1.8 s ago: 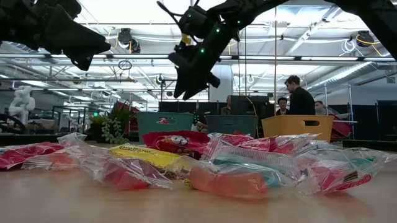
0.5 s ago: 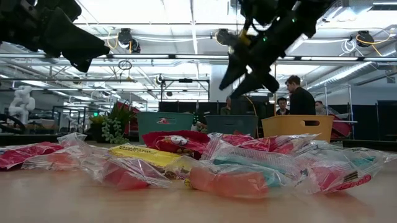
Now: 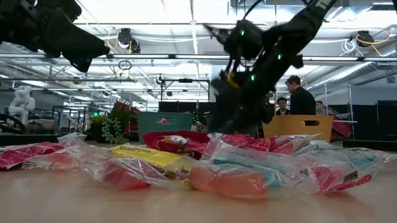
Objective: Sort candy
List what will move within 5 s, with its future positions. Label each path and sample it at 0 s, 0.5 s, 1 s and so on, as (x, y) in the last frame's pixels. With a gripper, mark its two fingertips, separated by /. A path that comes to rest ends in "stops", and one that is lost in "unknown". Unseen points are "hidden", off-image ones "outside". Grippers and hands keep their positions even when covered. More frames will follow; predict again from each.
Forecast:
red candy packet: hidden hidden (182, 76) (162, 89) hidden hidden hidden hidden hidden hidden hidden
red candy packet: hidden hidden hidden hidden hidden hidden hidden hidden (161, 56) (166, 72) hidden
robot's left gripper: (109, 49)/(103, 43) (109, 50)/(104, 43) (109, 50)/(104, 43) (109, 50)/(104, 43) (108, 49)/(102, 43) (108, 50)/(102, 43) (108, 49)/(102, 42) (108, 49)/(102, 42) (108, 49)/(102, 42) (108, 49)/(102, 42) (106, 42)/(100, 33)
robot's right gripper: (211, 129)/(226, 135) (218, 145)/(222, 146) (185, 59)/(185, 59) (165, 96)/(169, 98) (165, 83)/(177, 89) (175, 66)/(180, 72) (171, 107)/(179, 112) (169, 167)/(176, 165) (163, 86)/(163, 86) (164, 65)/(164, 65) (163, 80)/(165, 82)

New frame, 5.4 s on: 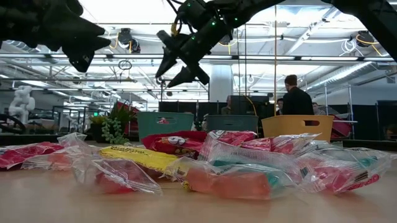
orange gummy in clear wrapper: hidden hidden hidden hidden hidden (56, 120) (121, 76) (222, 65) (276, 93) hidden hidden
robot's left gripper: (110, 42)/(104, 31) (113, 48)/(103, 29) (105, 67)/(97, 53) (68, 118)/(54, 115) (51, 155)/(35, 159) (54, 124)/(53, 124) (119, 59)/(119, 59) (225, 62)/(225, 62) (283, 76)/(283, 75) (279, 87)/(284, 85) (279, 69)/(284, 66)
robot's right gripper: (157, 75)/(168, 84) (166, 80)/(179, 92) (208, 67)/(218, 78) outside/(303, 28) outside/(378, 36) outside outside outside outside outside outside/(394, 93)

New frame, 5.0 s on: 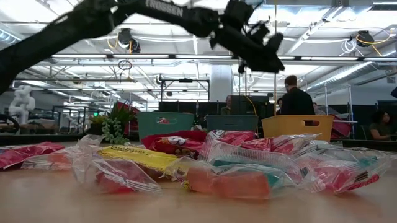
yellow and pink candy packet: hidden hidden hidden hidden hidden (179, 122) (214, 61) (224, 100) hidden hidden hidden
robot's left gripper: (279, 69)/(284, 66) (239, 63)/(244, 61) (212, 83)/(217, 80) (190, 129)/(194, 127) (185, 166)/(187, 168) (182, 119)/(182, 119) (211, 63)/(211, 63) (227, 102)/(228, 101) (227, 101)/(230, 100) (215, 84)/(218, 82) (209, 73)/(212, 69)
robot's right gripper: outside/(394, 93) outside/(394, 93) outside outside outside outside outside (396, 59)/(388, 86) stops

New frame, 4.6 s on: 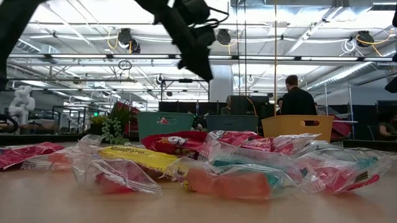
yellow and pink candy packet: hidden hidden hidden hidden hidden (235, 85) (234, 123) stops
robot's left gripper: (208, 81)/(211, 79) (216, 74)/(218, 70) (242, 132)/(246, 133) (225, 167)/(226, 170) (218, 106)/(218, 106) (236, 79)/(236, 79) (233, 93)/(237, 93) (236, 89)/(240, 89) (223, 41)/(225, 37) (130, 54)/(127, 46) (106, 60)/(99, 52)
robot's right gripper: (395, 61)/(388, 87) (396, 58)/(388, 85) outside/(391, 78) outside/(396, 78) outside/(395, 79) (390, 57)/(379, 83) (385, 58)/(376, 84) (385, 57)/(376, 83) (386, 43)/(376, 74) (318, 74)/(315, 88) (273, 104)/(279, 111)

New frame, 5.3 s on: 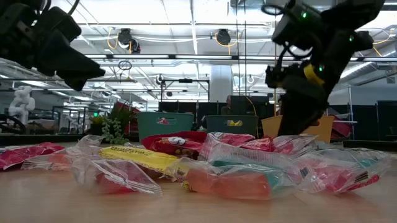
red candy packet: hidden (268, 137) (218, 68) (175, 74) (167, 121) stops
robot's left gripper: (104, 72)/(98, 66) (101, 78)/(96, 74) (97, 66)/(91, 61) (95, 64)/(89, 59) (93, 64)/(86, 58) (93, 64)/(86, 58) (93, 64)/(86, 58) (88, 61)/(80, 55) (88, 58)/(80, 51) stops
robot's right gripper: (277, 141)/(283, 142) (271, 154)/(274, 153) (218, 77)/(218, 77) (173, 74)/(177, 75) (168, 73)/(179, 79) (178, 58)/(188, 63) (209, 47)/(219, 56) (275, 117)/(275, 121) (264, 144)/(268, 145) (263, 158)/(265, 158) (245, 86)/(245, 86)

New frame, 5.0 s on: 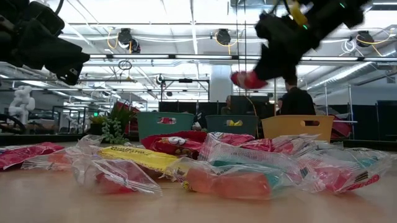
red candy packet: (249, 80) (192, 71) (164, 98) (165, 117) (166, 121) stops
teal gummy in clear wrapper: hidden hidden hidden hidden hidden hidden hidden hidden (195, 76) (234, 74) (287, 92)
robot's right gripper: (245, 86)/(245, 86) (185, 72)/(185, 72) (162, 85)/(167, 86) (160, 85)/(170, 86) (161, 85)/(170, 87) (182, 69)/(189, 72) (187, 93)/(187, 95) (188, 155)/(189, 151) (187, 111)/(188, 111) (238, 69)/(238, 70) (285, 94)/(285, 94)

